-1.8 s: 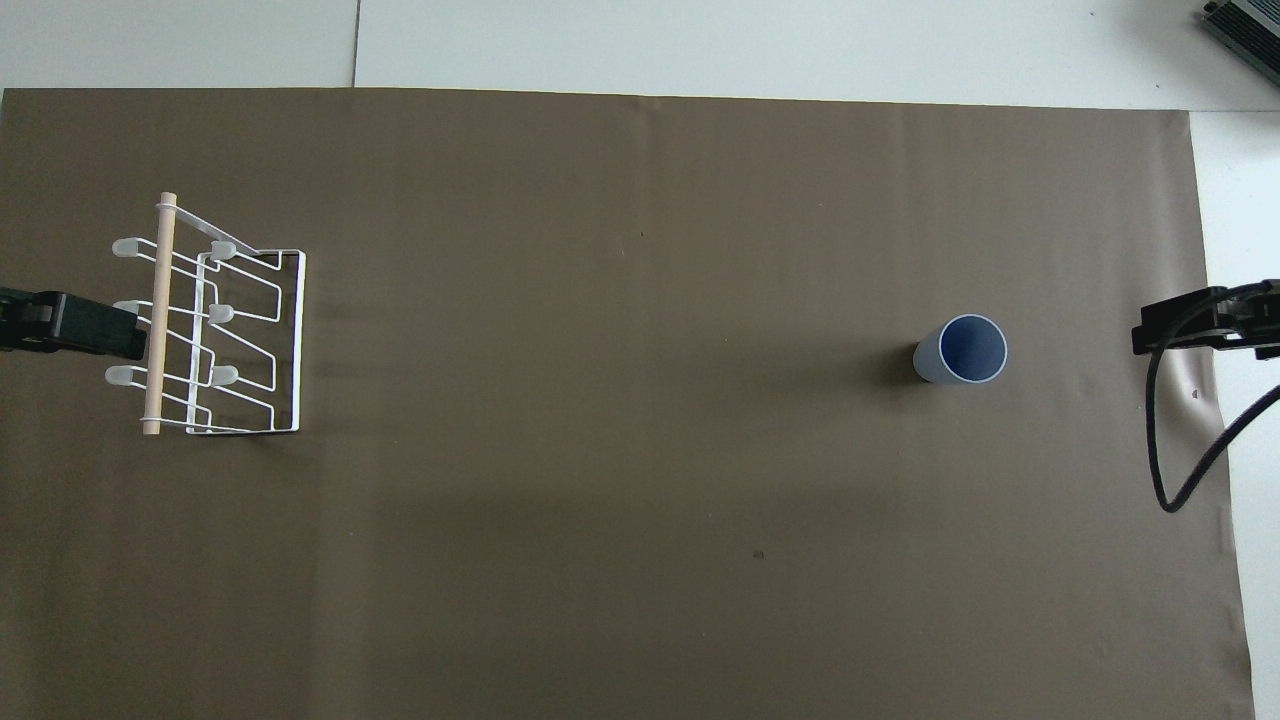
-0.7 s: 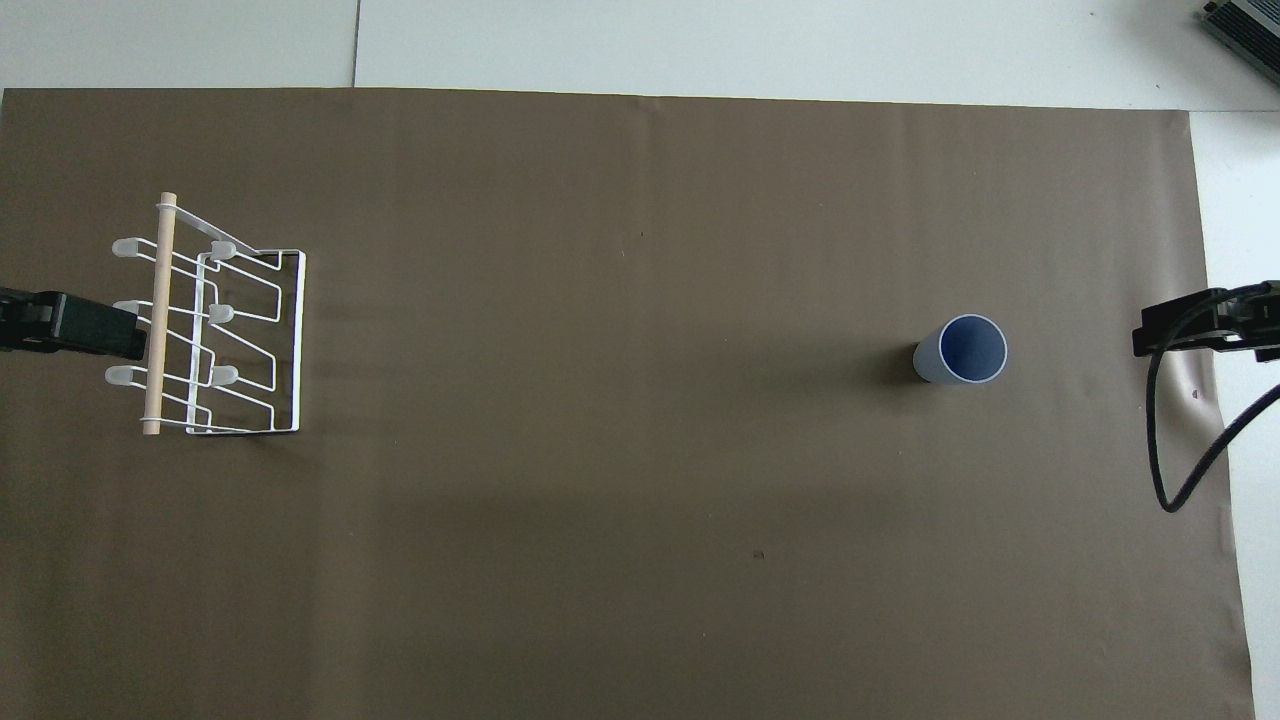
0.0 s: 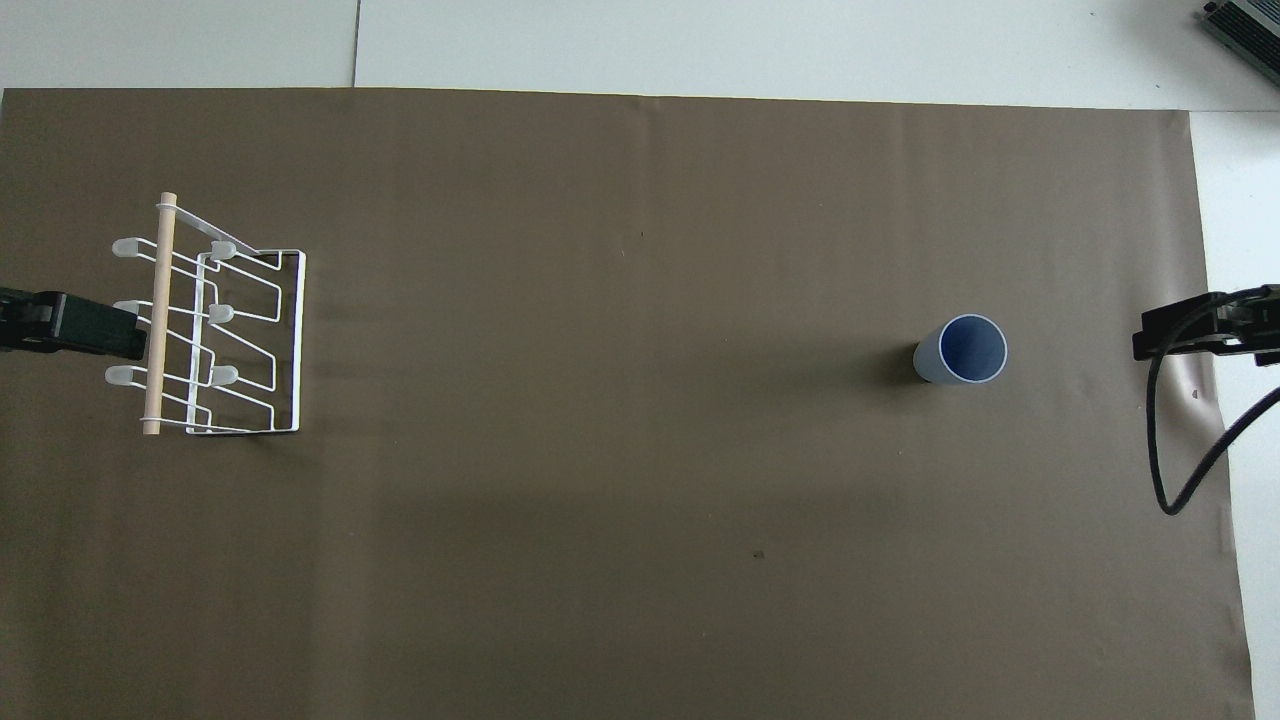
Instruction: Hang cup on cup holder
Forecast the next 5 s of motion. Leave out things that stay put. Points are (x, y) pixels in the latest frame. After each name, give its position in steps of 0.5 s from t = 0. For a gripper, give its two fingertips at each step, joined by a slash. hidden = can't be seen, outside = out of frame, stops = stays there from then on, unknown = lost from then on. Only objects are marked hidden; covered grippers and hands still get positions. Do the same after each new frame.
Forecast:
light blue cup: (962, 350) (962, 350) (962, 350) (962, 350) (962, 350) (962, 350) (962, 350) (960, 339) (962, 312) (922, 301) (866, 293)
robot's right gripper: (1258, 352)/(1144, 346) (1246, 348)/(1135, 342) (1180, 342)/(1081, 341) (1104, 325)/(1021, 324) (1060, 320)/(985, 322) (1042, 335)/(969, 337) (1030, 338)/(970, 340) (992, 336)/(988, 336) (1004, 308)/(1000, 308) (967, 294)/(963, 294) (903, 287)/(901, 288)

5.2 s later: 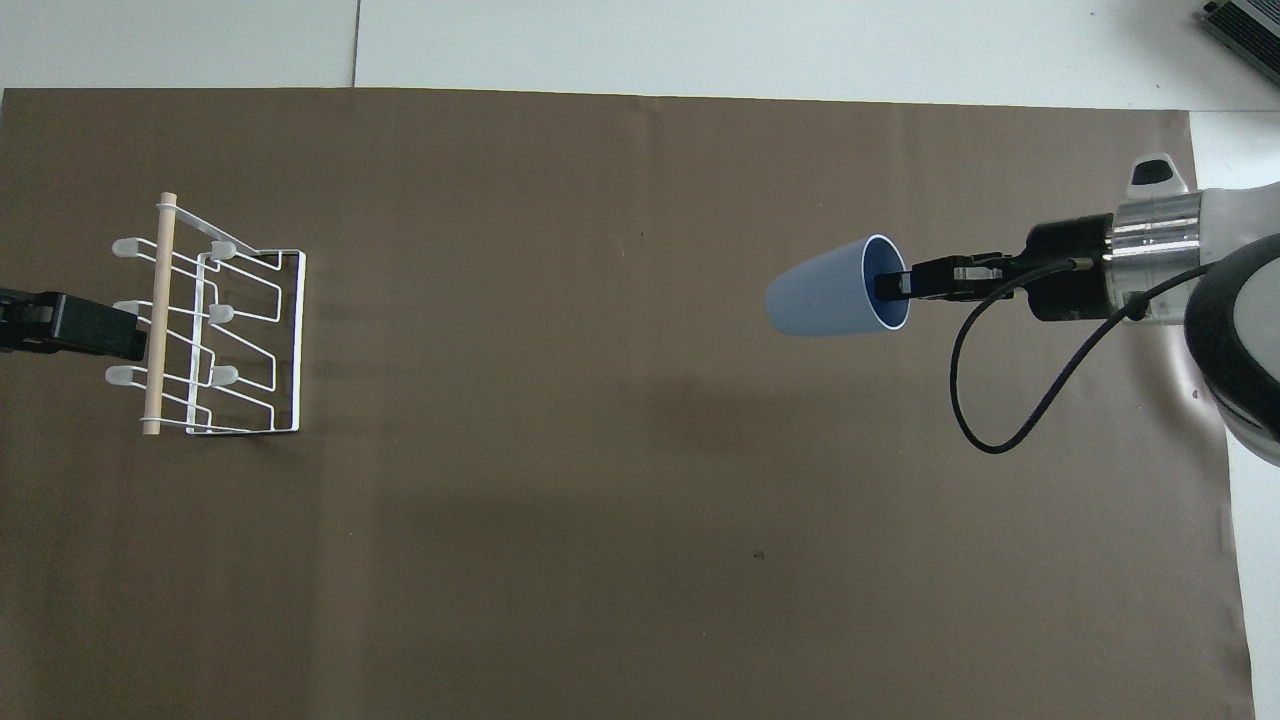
light blue cup: (840, 288) (773, 268) (740, 253) (671, 265) (626, 276) (606, 278) (606, 278) (608, 276) (613, 271) stops
robot's left gripper: (130, 344)/(9, 338) (224, 345)/(109, 355) (327, 329)/(227, 380) (411, 277)/(339, 373) (460, 228)/(425, 355) (509, 220)/(508, 340) (525, 209)/(546, 322) (554, 230)/(584, 336) (560, 229)/(590, 321) stops
robot's right gripper: (877, 287)/(875, 287) (811, 277)/(810, 275) (784, 267)/(784, 265) (701, 288)/(701, 285) (658, 304)/(657, 301) (646, 306)/(646, 303) (646, 305)/(646, 302) (646, 305)/(646, 302) (650, 299)/(650, 296) stops

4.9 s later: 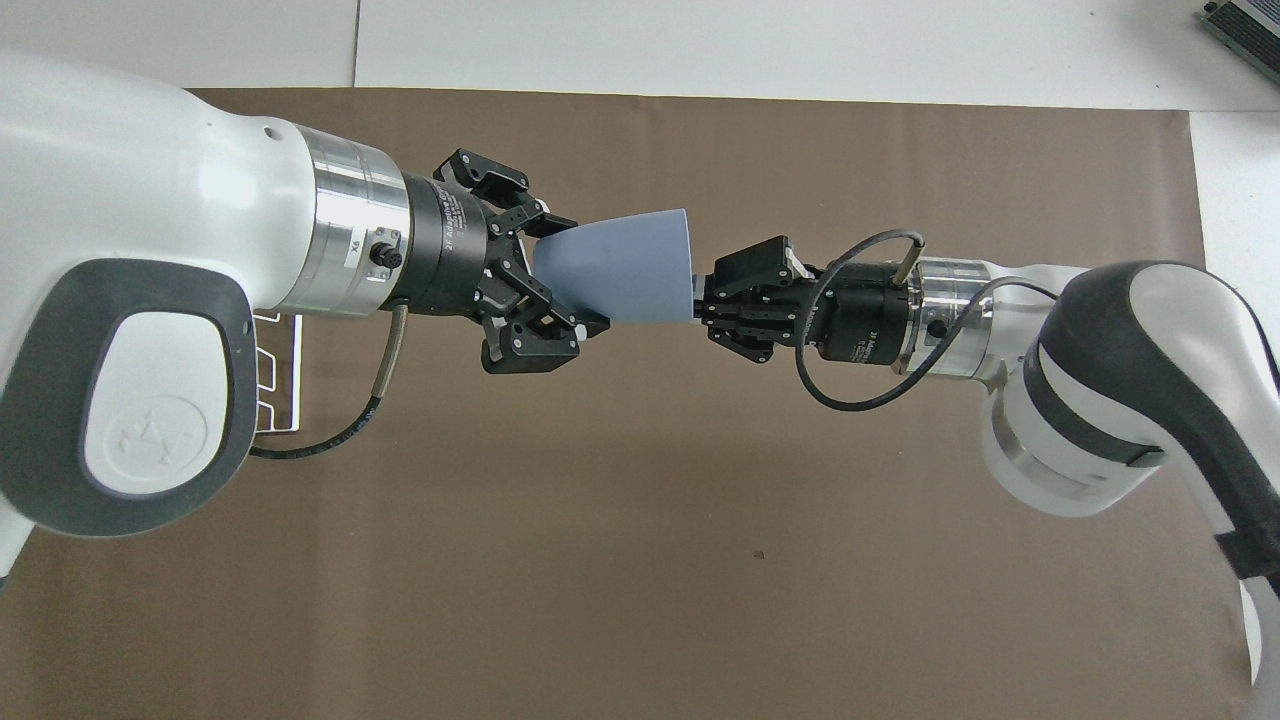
light blue cup: (614, 268) (614, 266) (591, 256) (510, 261) (397, 254) (278, 213) (207, 195) (202, 215) (222, 237) (235, 254) (249, 265)
robot's left gripper: (563, 234)/(590, 318) (558, 237)/(584, 317) (536, 228)/(564, 308) (463, 226)/(488, 306) (347, 217)/(370, 300) (226, 154)/(229, 242) (159, 135)/(135, 212) (171, 156)/(126, 214) (208, 193)/(164, 244) (227, 214)/(183, 263) (226, 209)/(173, 268)
robot's right gripper: (653, 298)/(653, 293) (649, 309)/(648, 288) (650, 314)/(649, 284) (690, 328)/(683, 303) (774, 344)/(751, 323) (870, 334)/(810, 323) (971, 306)/(891, 317) (1054, 280)/(963, 296) (1206, 294)/(1100, 300) outside/(1180, 344) outside/(1182, 338)

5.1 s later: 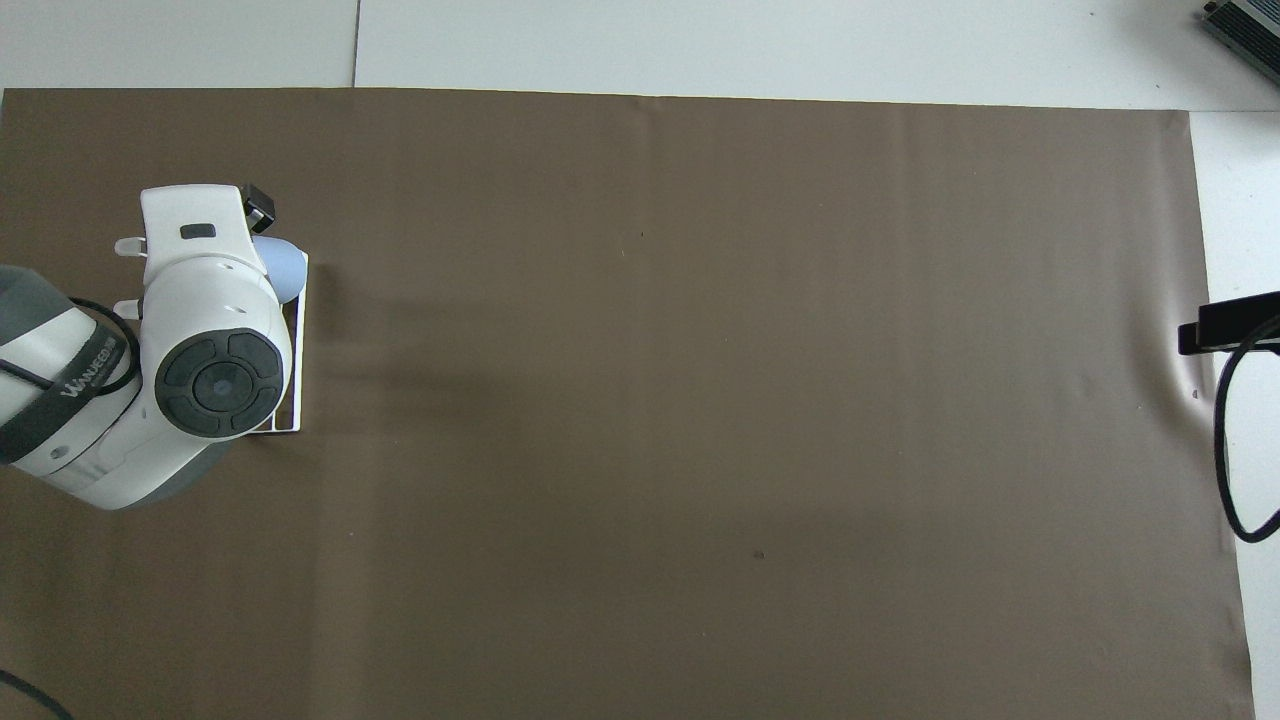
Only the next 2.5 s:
robot's left gripper: (229, 205)/(171, 269) (262, 186)/(203, 255) (286, 225)/(206, 288) (219, 320)/(103, 338) (193, 334)/(76, 335) (165, 331)/(45, 329)

